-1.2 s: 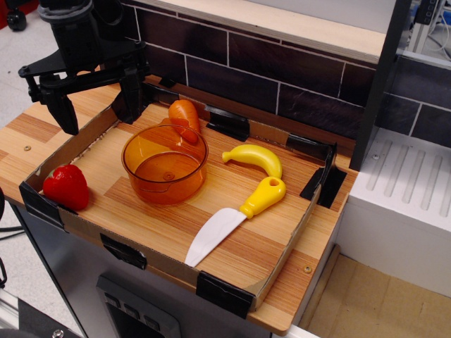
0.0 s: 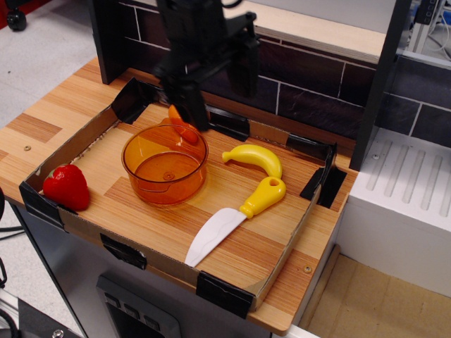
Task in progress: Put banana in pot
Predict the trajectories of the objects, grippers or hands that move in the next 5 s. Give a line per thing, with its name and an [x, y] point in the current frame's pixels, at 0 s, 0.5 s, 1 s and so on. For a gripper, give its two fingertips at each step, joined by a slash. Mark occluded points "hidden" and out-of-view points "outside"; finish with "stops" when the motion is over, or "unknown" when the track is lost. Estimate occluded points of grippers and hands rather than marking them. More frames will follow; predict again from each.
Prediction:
yellow toy banana: [256, 158] [256, 158] [256, 158] [256, 158] [257, 157] [259, 152] [261, 148] [266, 114] [247, 83] [221, 108] [195, 132]
black robot gripper: [202, 130]/[247, 96] [235, 149]/[268, 114] [254, 164]/[278, 127] [249, 172]/[272, 137] [248, 177]/[268, 145] [252, 169]/[267, 145] [257, 162]/[267, 144] [258, 127]/[269, 113] [231, 98]/[249, 87] [208, 118]/[227, 103] [184, 138]/[205, 119]

